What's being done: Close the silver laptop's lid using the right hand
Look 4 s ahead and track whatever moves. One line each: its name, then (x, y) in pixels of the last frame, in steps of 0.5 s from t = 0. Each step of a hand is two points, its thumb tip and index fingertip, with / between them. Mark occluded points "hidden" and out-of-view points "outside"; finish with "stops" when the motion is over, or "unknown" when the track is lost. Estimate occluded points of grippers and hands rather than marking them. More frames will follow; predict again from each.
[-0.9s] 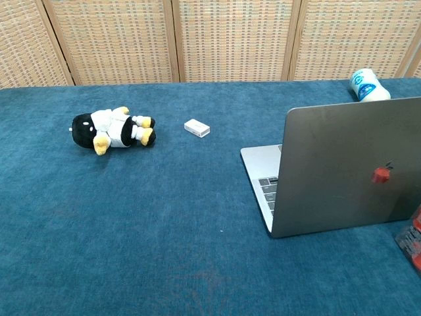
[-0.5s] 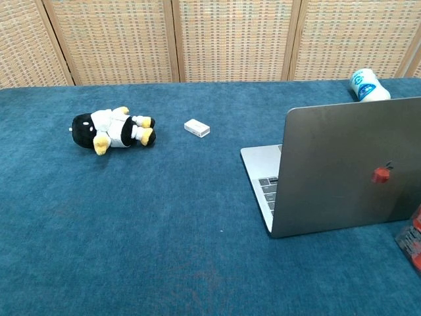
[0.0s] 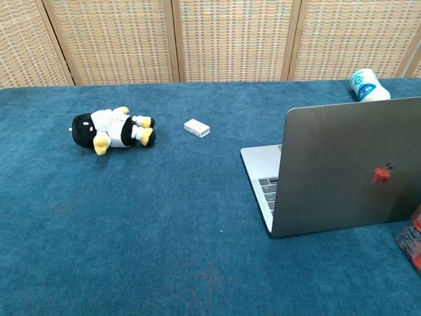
silver laptop: (349, 166) (349, 166) (346, 163) (343, 161) (339, 166) (335, 174) (333, 180) (332, 183) (332, 184)
right robot hand: outside (420, 115)/(395, 39) (405, 118)/(373, 43) (384, 120)/(350, 48) (359, 127)/(331, 64) (347, 140)/(321, 83) (344, 150)/(319, 97) (346, 144)/(321, 91) (349, 128)/(326, 73)

